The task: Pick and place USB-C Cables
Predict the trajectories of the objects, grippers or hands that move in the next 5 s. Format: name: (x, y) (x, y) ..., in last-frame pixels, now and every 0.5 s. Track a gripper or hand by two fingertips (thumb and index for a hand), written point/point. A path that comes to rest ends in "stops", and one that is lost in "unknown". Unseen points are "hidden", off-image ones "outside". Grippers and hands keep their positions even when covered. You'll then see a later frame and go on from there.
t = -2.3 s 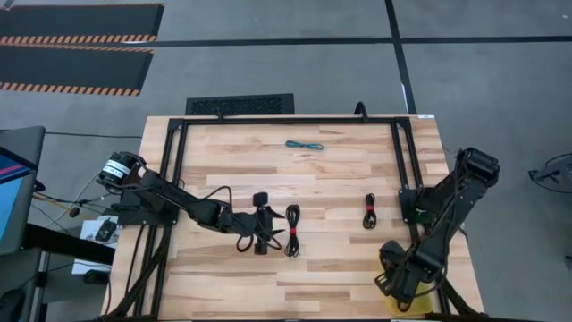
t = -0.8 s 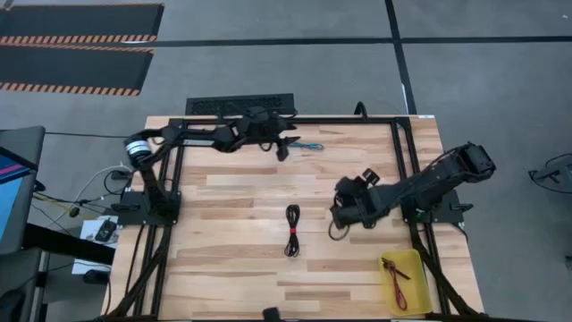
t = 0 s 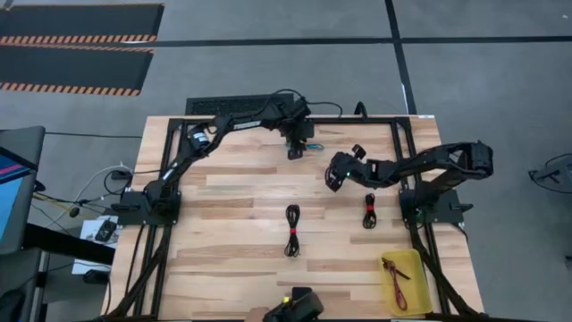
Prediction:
teal coiled cable: (305, 145) (305, 145) (305, 145) (304, 147) (300, 151) (291, 157) (296, 157) (294, 157) (296, 153) (301, 151) (313, 169)
operator's hand: (273, 316)/(269, 309) (270, 316)/(265, 310) (260, 314)/(256, 306) (258, 311)/(254, 303) (256, 312)/(252, 304) (253, 320)/(249, 314) (260, 320)/(255, 318) (261, 320)/(256, 319) outside outside outside
robot's left gripper: (306, 142)/(306, 149) (302, 139)/(302, 146) (292, 138)/(292, 145) (289, 140)/(289, 142) (283, 146)/(283, 146) (276, 149)/(276, 149) (284, 143)/(284, 148) (283, 149)/(283, 155) (280, 149)/(281, 151) (284, 152)/(284, 152) (322, 198)/(322, 198)
robot's right gripper: (329, 164)/(334, 158) (327, 159)/(331, 153) (327, 161)/(331, 156) (326, 164)/(330, 159) (326, 163)/(330, 159) (326, 164)/(330, 159) (326, 166)/(330, 161) (326, 169)/(329, 164) (326, 169)/(329, 164) (334, 183)/(337, 178) (353, 195)/(356, 190)

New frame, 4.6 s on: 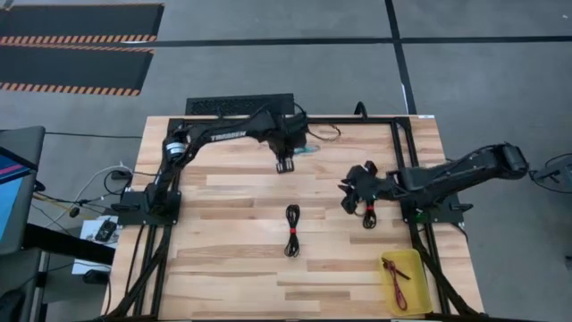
teal coiled cable: (302, 150) (316, 174) (330, 197) (335, 211) (334, 216) (340, 217) (366, 229) (394, 259) (408, 291) (405, 287) (405, 287)
robot's left gripper: (288, 155)/(288, 155) (327, 208)/(327, 208) (335, 214)/(335, 214) (331, 220)/(331, 220) (330, 221)/(330, 221) (328, 220)/(328, 224) (326, 219)/(325, 227) (324, 223)/(322, 232) (324, 219)/(323, 228) (322, 214)/(321, 222) (320, 213)/(320, 221)
robot's right gripper: (337, 186)/(340, 181) (356, 197)/(360, 192) (355, 215)/(358, 207) (341, 218)/(342, 206) (336, 217)/(336, 207) (337, 208)/(337, 208) (363, 217)/(363, 216) (392, 255)/(392, 255) (400, 275)/(403, 273) (399, 264)/(409, 258) (387, 253)/(394, 247)

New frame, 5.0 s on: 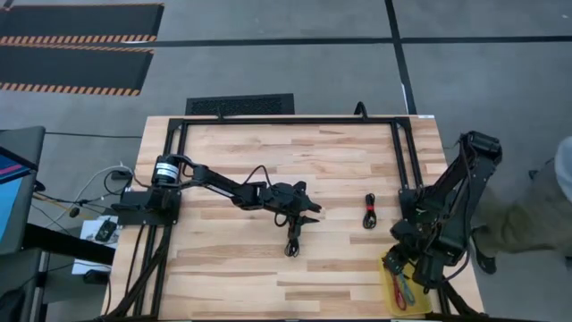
large black cable bundle with red strap: (292, 231) (292, 231) (292, 231) (292, 231) (293, 230) (296, 230) (302, 228) (306, 228) (304, 225) (296, 226) (293, 228)
robot's left gripper: (320, 213)/(320, 221) (316, 211)/(316, 219) (298, 217)/(297, 225) (296, 227)/(291, 232) (298, 225)/(291, 229) (300, 226)/(293, 229) (300, 226)/(299, 227) (303, 223)/(303, 223) (304, 223)/(304, 223) (298, 224)/(298, 224) (297, 230)/(297, 230)
robot's right gripper: (387, 253)/(394, 247) (369, 230)/(376, 225) (349, 215)/(357, 208) (346, 214)/(353, 208) (344, 206)/(350, 199) (344, 204)/(350, 197) (343, 206)/(349, 199) (340, 205)/(346, 197) (328, 211)/(333, 203) (317, 223)/(320, 214) (311, 225)/(314, 216)

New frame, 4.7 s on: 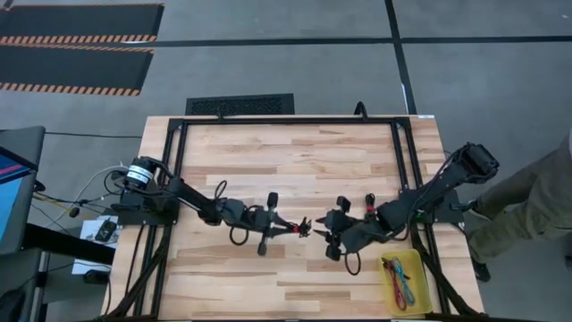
large black cable bundle with red strap: (293, 228) (293, 228) (293, 227) (293, 227) (294, 227) (321, 229) (381, 261) (404, 275) stops
robot's right gripper: (313, 230)/(315, 221) (311, 218)/(315, 209) (306, 229)/(308, 218) (302, 237)/(304, 220) (299, 229)/(300, 223) (313, 229)/(313, 226) (380, 266)/(379, 263) (400, 271)/(401, 269) (397, 272)/(401, 267) (409, 288)/(414, 281) (377, 254)/(381, 249)

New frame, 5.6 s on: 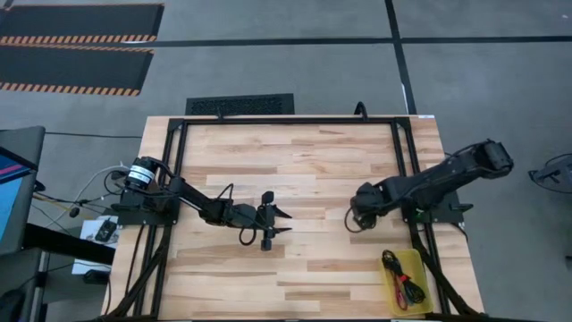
small black cable bundle with red strap: (370, 211) (370, 211) (363, 210) (372, 229) (394, 271) (401, 289) stops
robot's left gripper: (293, 218)/(293, 228) (293, 218)/(293, 228) (293, 217)/(293, 227) (294, 216)/(294, 225) (295, 209)/(295, 219) (299, 203)/(299, 213) (299, 200)/(299, 210) (300, 200)/(300, 210) (298, 207)/(298, 217) (293, 219)/(292, 224) (250, 195)/(250, 196)
robot's right gripper: (366, 218)/(377, 209) (361, 219)/(371, 210) (338, 226)/(340, 223) (362, 245)/(364, 243) (404, 277)/(406, 275) (400, 286)/(405, 282) (391, 291)/(402, 281) (351, 240)/(360, 226) (311, 234)/(314, 218) (295, 230)/(293, 220) (305, 223)/(304, 223)

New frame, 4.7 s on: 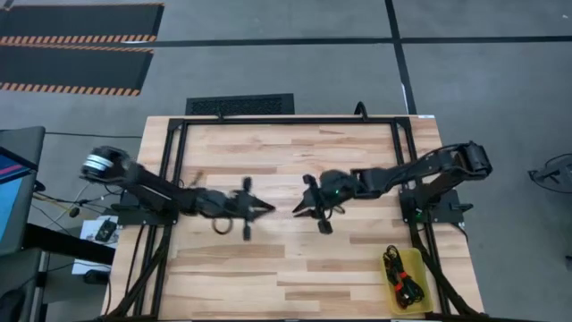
robot's left gripper: (278, 210)/(278, 211) (236, 194)/(236, 195) (233, 195)/(233, 195) (226, 180)/(226, 180) (219, 181)/(219, 181) (222, 186)/(222, 186) (223, 192)/(223, 192) (227, 198)/(227, 198) (226, 184)/(226, 184) stops
robot's right gripper: (294, 219)/(292, 214) (320, 228)/(319, 227) (345, 199)/(345, 199) (364, 188)/(364, 188) (370, 190)/(370, 190) (364, 192)/(364, 191) (358, 194)/(358, 193) stops

